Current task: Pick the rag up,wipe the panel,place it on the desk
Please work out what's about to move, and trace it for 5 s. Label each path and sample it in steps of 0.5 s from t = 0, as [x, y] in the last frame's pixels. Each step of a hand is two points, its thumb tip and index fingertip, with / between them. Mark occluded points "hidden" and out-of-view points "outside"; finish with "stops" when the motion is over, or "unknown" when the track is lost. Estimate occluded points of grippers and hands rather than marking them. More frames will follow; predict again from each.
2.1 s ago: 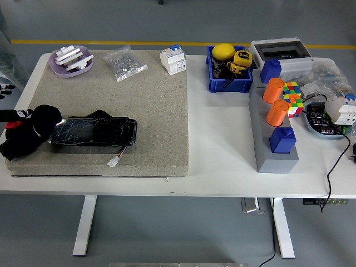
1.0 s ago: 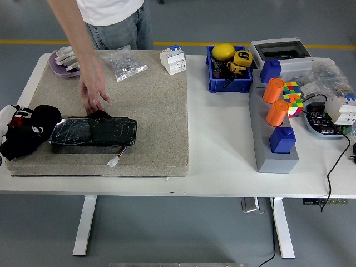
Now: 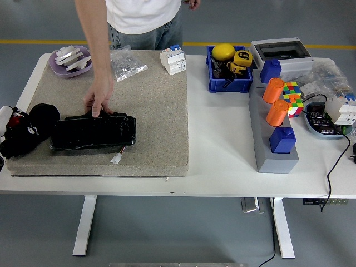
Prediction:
black rag: [29, 131] [23, 125] [22, 113] [40, 124] [57, 128] [81, 129] [104, 129] [118, 129] [106, 127] [81, 126] [60, 126]
left robot hand: [36, 133]/[30, 117] [32, 129]/[23, 112] [31, 118]/[22, 100] [48, 130]/[41, 110] [65, 133]/[60, 113] [89, 135]/[83, 115] [112, 134]/[109, 114] [124, 135]/[123, 114] [112, 133]/[109, 112] [90, 133]/[85, 112] [68, 133]/[63, 112]

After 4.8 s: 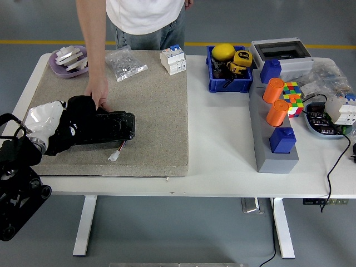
black rag: [67, 125] [49, 127] [57, 127] [78, 125] [104, 124] [122, 124] [118, 124] [97, 125] [69, 126] [47, 127] [58, 125]
left robot hand: [76, 132]/[71, 112] [57, 133]/[51, 113] [65, 133]/[59, 113] [85, 131]/[80, 111] [111, 130]/[107, 110] [130, 130]/[126, 110] [124, 131]/[121, 110] [104, 132]/[99, 112] [78, 133]/[72, 113] [55, 133]/[48, 113] [66, 131]/[60, 111]

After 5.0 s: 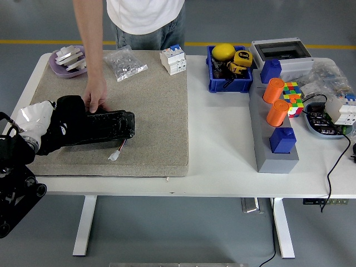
black rag: [58, 125] [92, 123] [113, 124] [119, 124] [96, 126] [67, 127] [46, 130] [31, 121] [29, 127] [29, 132] [29, 134]
left robot hand: [66, 131]/[60, 111] [99, 130]/[94, 110] [120, 130]/[116, 110] [126, 131]/[123, 111] [104, 133]/[99, 112] [77, 134]/[70, 114] [55, 137]/[47, 117] [39, 127]/[30, 108] [36, 132]/[29, 113] [37, 136]/[30, 116] [37, 138]/[31, 116]
human hand on the left: [92, 112]/[108, 111] [94, 112]/[109, 111] [94, 112]/[109, 111] [94, 112]/[108, 111] [94, 113]/[108, 111] [93, 113]/[109, 112] [92, 113]/[108, 111] [98, 107]/[106, 111] [74, 7]/[77, 12] outside outside

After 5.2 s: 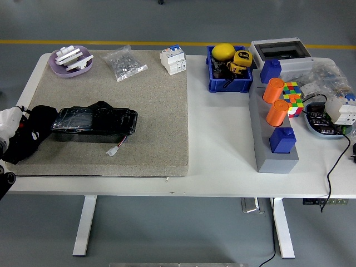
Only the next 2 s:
left robot hand: [38, 138]/[31, 115] [40, 140]/[28, 115] [36, 134]/[23, 113] [29, 128]/[17, 108] [23, 114]/[9, 103]

